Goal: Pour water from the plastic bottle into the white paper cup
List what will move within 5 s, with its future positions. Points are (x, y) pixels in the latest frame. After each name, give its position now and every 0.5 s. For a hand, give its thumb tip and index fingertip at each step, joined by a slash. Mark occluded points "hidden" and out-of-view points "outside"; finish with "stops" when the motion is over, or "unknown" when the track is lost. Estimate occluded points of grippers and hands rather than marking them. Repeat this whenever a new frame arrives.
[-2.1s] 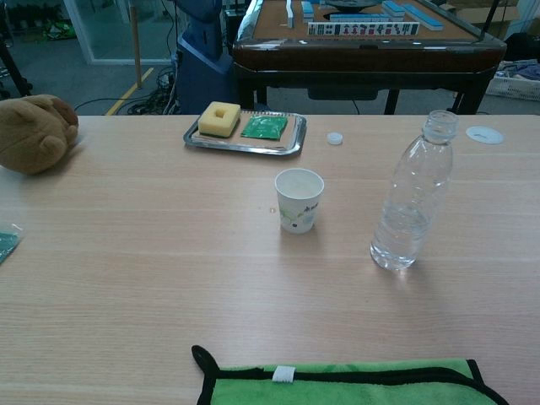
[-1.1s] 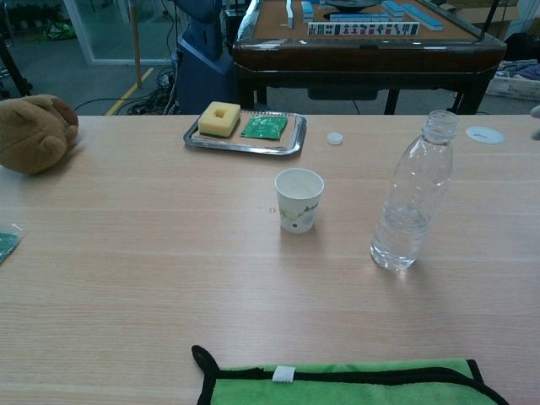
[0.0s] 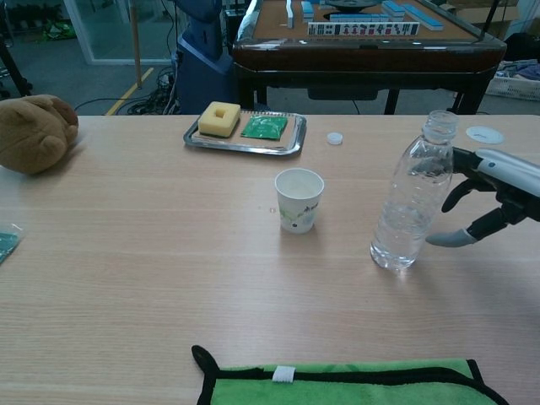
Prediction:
clear plastic water bottle: (413, 196) (409, 197) (401, 201) (395, 203) (391, 206) (391, 206) (395, 207) (411, 186) (433, 160) (437, 150) (425, 154)
five-fingered robot hand: (426, 240)/(408, 165) (407, 250)/(386, 172) (397, 255)/(374, 177) (391, 257)/(366, 184) (382, 267)/(358, 196) (378, 264)/(357, 205) (375, 264)/(361, 215) (393, 244)/(382, 196) (424, 219)/(412, 171) (440, 204)/(422, 160) (438, 202)/(416, 162)

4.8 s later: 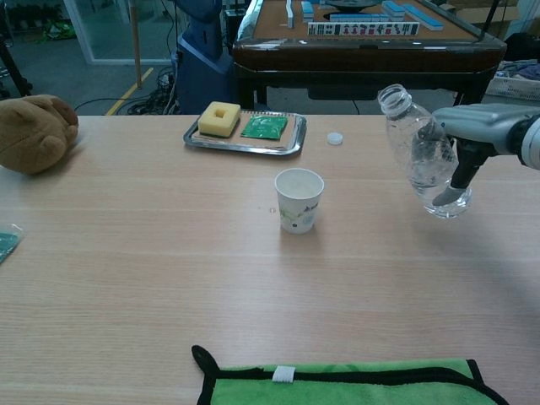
clear plastic water bottle: (424, 153) (428, 155) (434, 157) (429, 162) (413, 161) (404, 161) (399, 159) (399, 157) stops
five-fingered robot hand: (434, 202)/(413, 162) (444, 200)/(419, 161) (455, 198)/(425, 161) (454, 200)/(423, 161) (441, 197)/(408, 159) (435, 193)/(400, 156) (432, 188)/(396, 153) (433, 185)/(396, 151) (436, 181)/(397, 149) (439, 180)/(399, 148) (441, 179)/(399, 147)

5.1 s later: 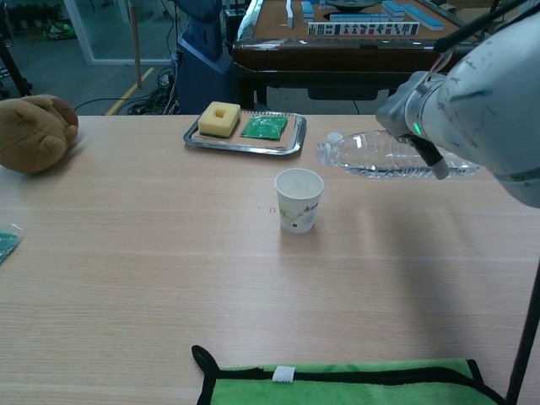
clear plastic water bottle: (402, 154) (404, 155) (405, 156) (406, 156) (405, 156) (402, 162) (394, 167) (391, 162) (401, 157) (419, 162) (429, 169)
five-fingered robot hand: (441, 178)/(399, 147) (444, 178)/(402, 148) (447, 178)/(403, 148) (448, 178)/(404, 149) (447, 178)/(403, 149) (440, 186)/(400, 155) (423, 199)/(390, 163) (410, 202)/(384, 164) (408, 204)/(392, 162) (410, 211)/(403, 166) (405, 214)/(406, 172)

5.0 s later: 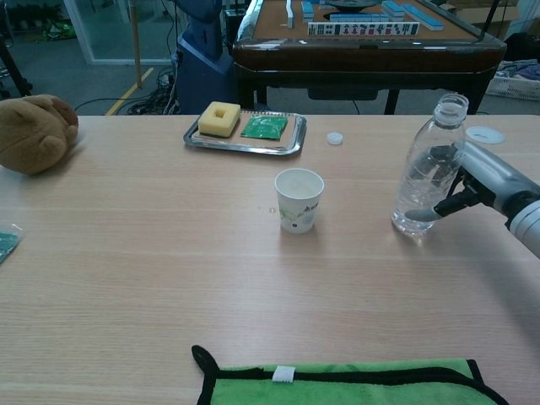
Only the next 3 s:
five-fingered robot hand: (405, 214)/(406, 172) (411, 225)/(409, 178) (431, 217)/(420, 160) (473, 212)/(453, 141) (521, 219)/(486, 142) outside outside

